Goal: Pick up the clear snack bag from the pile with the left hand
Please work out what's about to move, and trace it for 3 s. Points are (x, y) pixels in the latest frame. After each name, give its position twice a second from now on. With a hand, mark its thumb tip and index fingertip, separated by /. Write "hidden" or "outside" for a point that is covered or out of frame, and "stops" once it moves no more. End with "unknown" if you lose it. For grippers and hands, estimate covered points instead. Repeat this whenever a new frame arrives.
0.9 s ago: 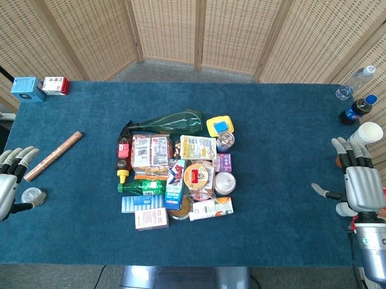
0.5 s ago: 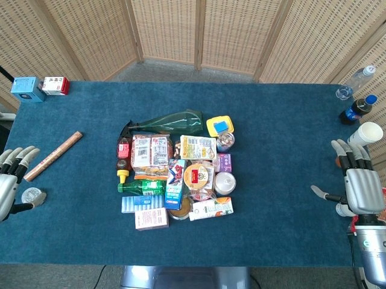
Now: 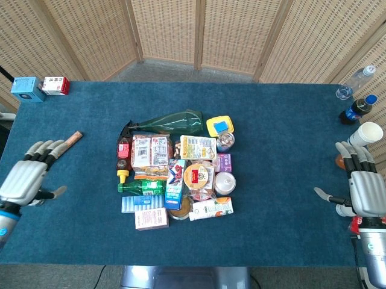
clear snack bag with orange trim: (151, 157) (151, 157) (151, 157) (151, 156) (146, 152) (134, 138) (122, 120)
dark green spray bottle: (167, 123) (167, 123) (167, 123) (167, 123) (162, 122) (155, 121) (153, 122)
left robot hand: (66, 188)/(68, 144) (110, 176)/(121, 137) (126, 174)/(141, 139) (136, 171)/(153, 139) (131, 166)/(145, 138) (119, 155)/(129, 125) (105, 143)/(113, 105)
right robot hand: (314, 188)/(337, 143) (326, 191)/(353, 146) (333, 192)/(362, 147) (338, 192)/(368, 147) (337, 192)/(368, 146) (335, 191)/(366, 146) (330, 191)/(359, 146)

